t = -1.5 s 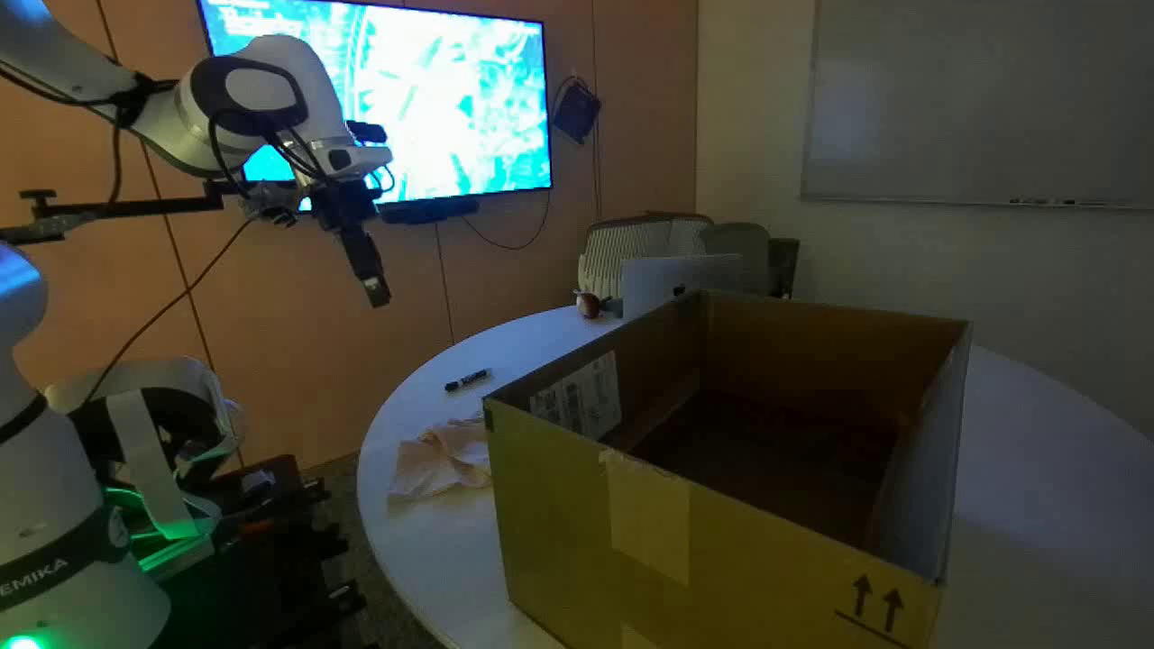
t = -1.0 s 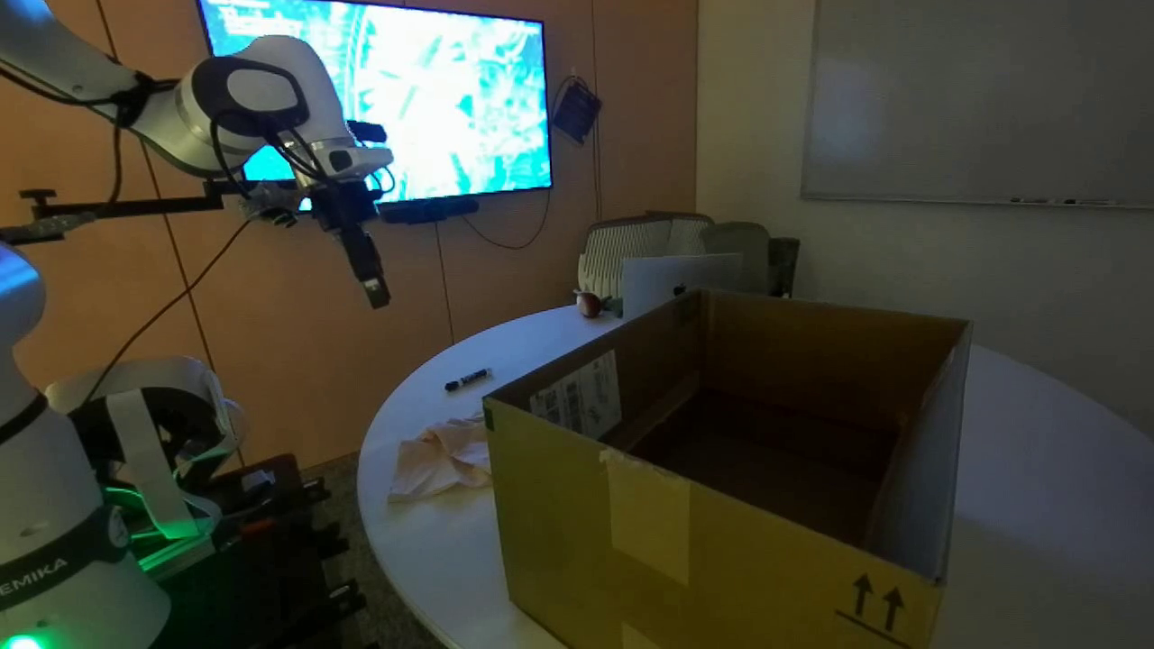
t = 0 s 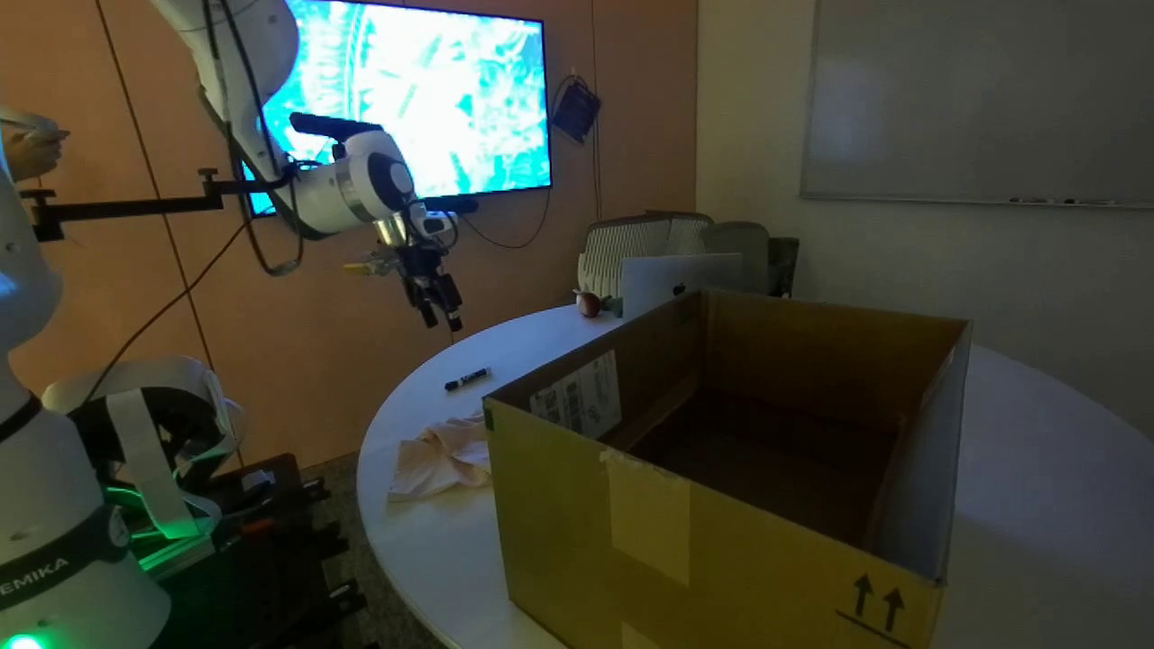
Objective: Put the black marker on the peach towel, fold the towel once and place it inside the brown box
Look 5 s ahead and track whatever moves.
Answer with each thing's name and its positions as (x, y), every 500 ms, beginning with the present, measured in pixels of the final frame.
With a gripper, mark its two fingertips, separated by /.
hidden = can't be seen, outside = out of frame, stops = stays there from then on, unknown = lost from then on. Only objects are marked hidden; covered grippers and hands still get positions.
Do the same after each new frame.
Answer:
gripper: (457, 328)/(434, 325) (459, 347)/(436, 339) (457, 356)/(434, 344) (471, 361)/(448, 349) (470, 374)/(446, 365) (470, 382)/(447, 373) (468, 381)/(457, 377) (467, 380)/(462, 379) (464, 377)/(460, 376) (458, 372)/(454, 370) (484, 388)/(479, 387)

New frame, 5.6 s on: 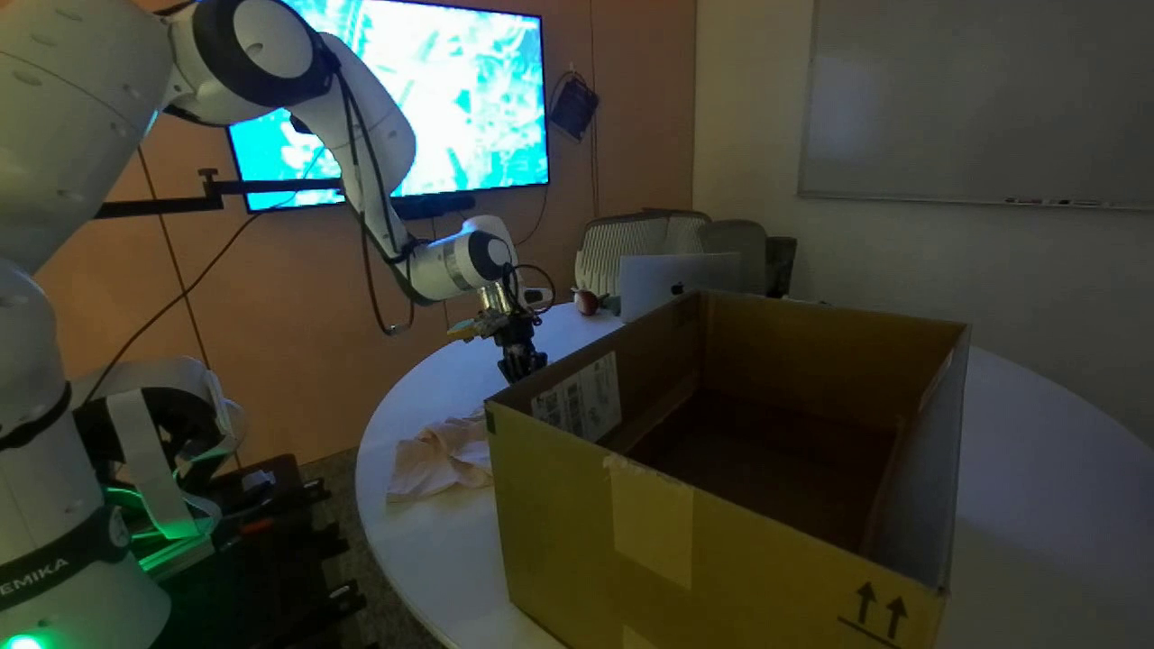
gripper: (537, 405)/(532, 405) (543, 415)/(539, 415) (533, 426)/(530, 424) (530, 410)/(529, 407) (530, 402)/(531, 398) (539, 405)/(542, 400) (542, 396)/(546, 391) (523, 399)/(527, 395) (525, 415)/(529, 410) (524, 427)/(537, 414) (502, 413)/(524, 387)

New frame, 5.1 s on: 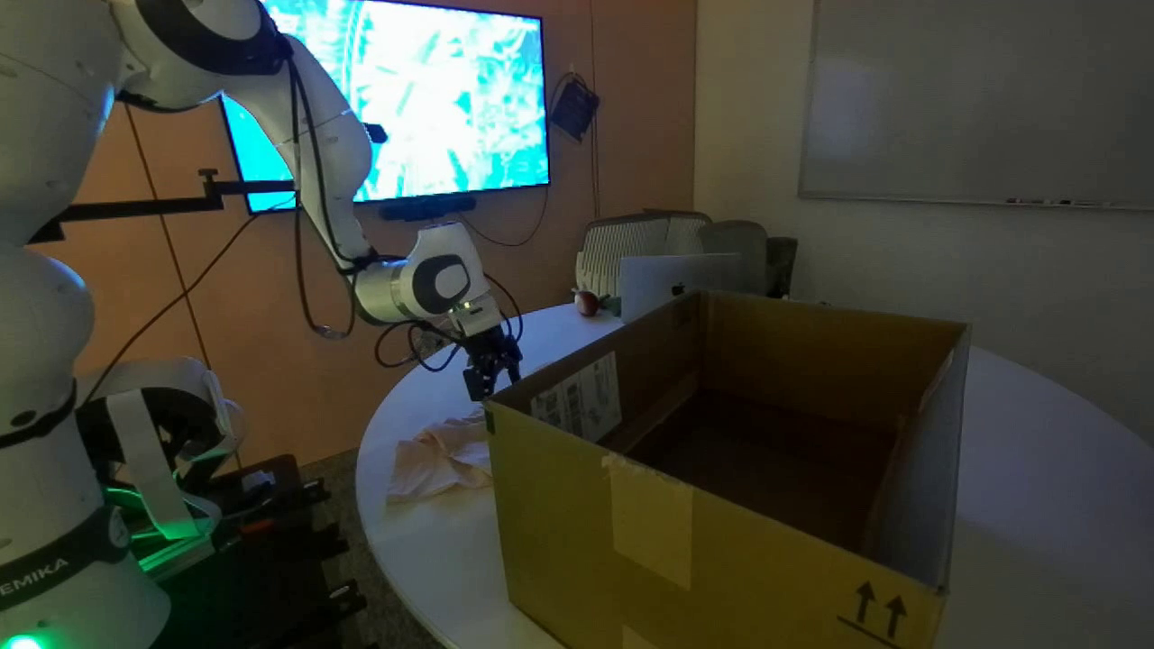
peach towel: (483, 443) (483, 443) (483, 443) (483, 443) (483, 443) (484, 443) (490, 443) (504, 443) (515, 434) (524, 416) (526, 406)
gripper: (496, 411)/(516, 385) (437, 426)/(451, 401) (406, 436)/(422, 412) (410, 447)/(432, 424) (412, 468)/(439, 444) (422, 481)/(444, 458) (442, 488)/(448, 481) (470, 474)/(474, 467) (500, 438)/(502, 432) (521, 392)/(522, 386) (515, 364)/(514, 360)

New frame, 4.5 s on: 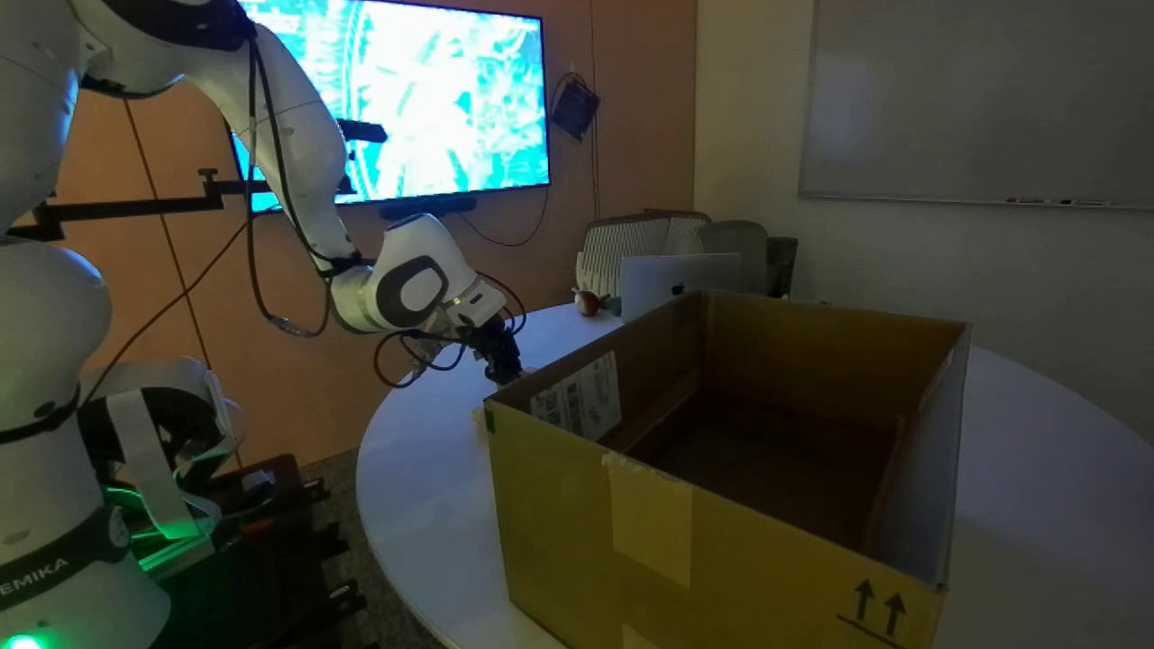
gripper: (522, 388)/(523, 383) (513, 364)/(512, 361) (513, 370)/(511, 367) (514, 357)/(502, 345) (507, 360)/(488, 349) (534, 398)/(515, 389) (552, 402)/(534, 392) (555, 404)/(535, 388) (557, 412)/(536, 394) (550, 414)/(535, 402) (539, 406)/(536, 403)

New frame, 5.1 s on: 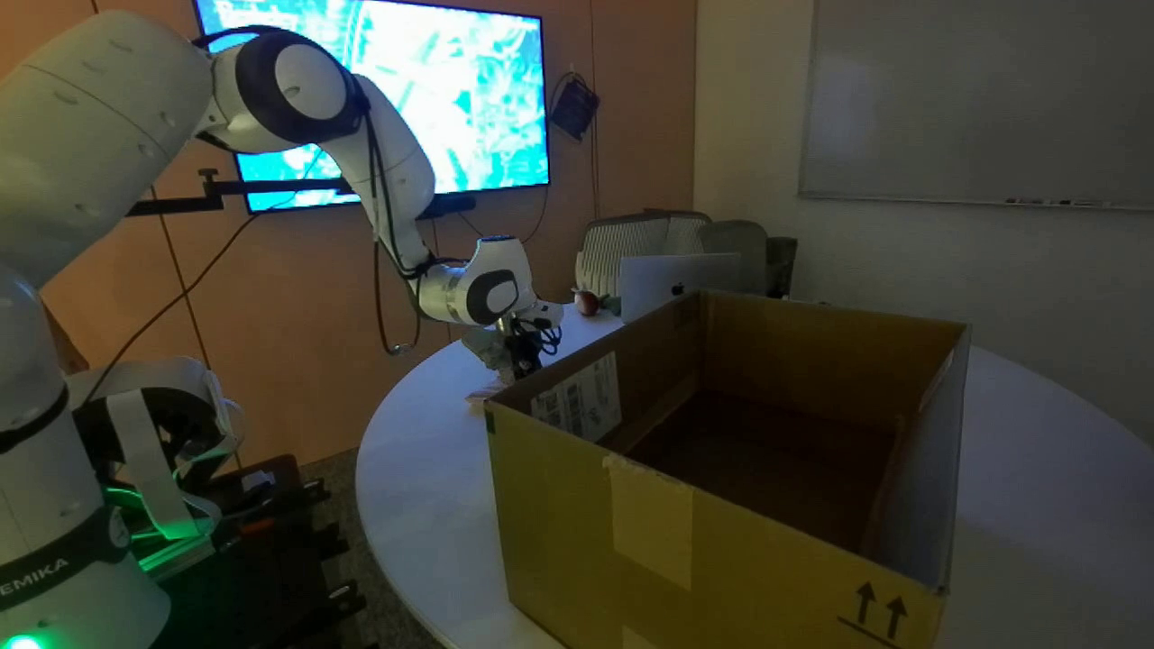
peach towel: (528, 393) (545, 380) (581, 343) (624, 282) (668, 222) (677, 244) (664, 319) (650, 395) (649, 438) (653, 456) (655, 456)
brown cardboard box: (721, 476) (721, 476) (721, 476) (721, 476) (721, 476) (716, 474) (708, 471) stops
gripper: (539, 403)/(536, 401) (553, 372)/(550, 368) (586, 327)/(582, 324) (614, 251)/(610, 248) (658, 177)/(656, 174) (641, 211)/(641, 207) (641, 358)/(643, 352) (642, 410)/(644, 402) (635, 441)/(641, 427) (639, 406)/(649, 368) (605, 306)/(607, 281)

